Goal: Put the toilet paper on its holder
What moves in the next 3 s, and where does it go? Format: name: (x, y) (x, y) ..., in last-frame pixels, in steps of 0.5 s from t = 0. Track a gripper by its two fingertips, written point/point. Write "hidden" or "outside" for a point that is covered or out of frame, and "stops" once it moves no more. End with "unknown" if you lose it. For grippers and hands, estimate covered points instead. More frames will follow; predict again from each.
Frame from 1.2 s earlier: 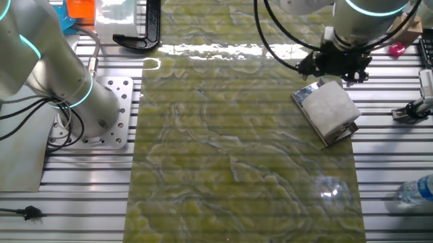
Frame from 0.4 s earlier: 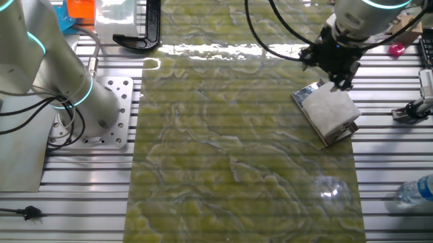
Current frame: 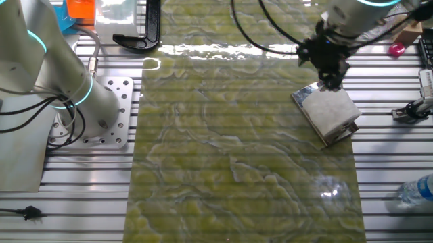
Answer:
gripper: (302, 65)/(321, 89) (295, 55)/(305, 77) (285, 59)/(286, 69) (277, 62)/(277, 64) (272, 62)/(272, 62) stops

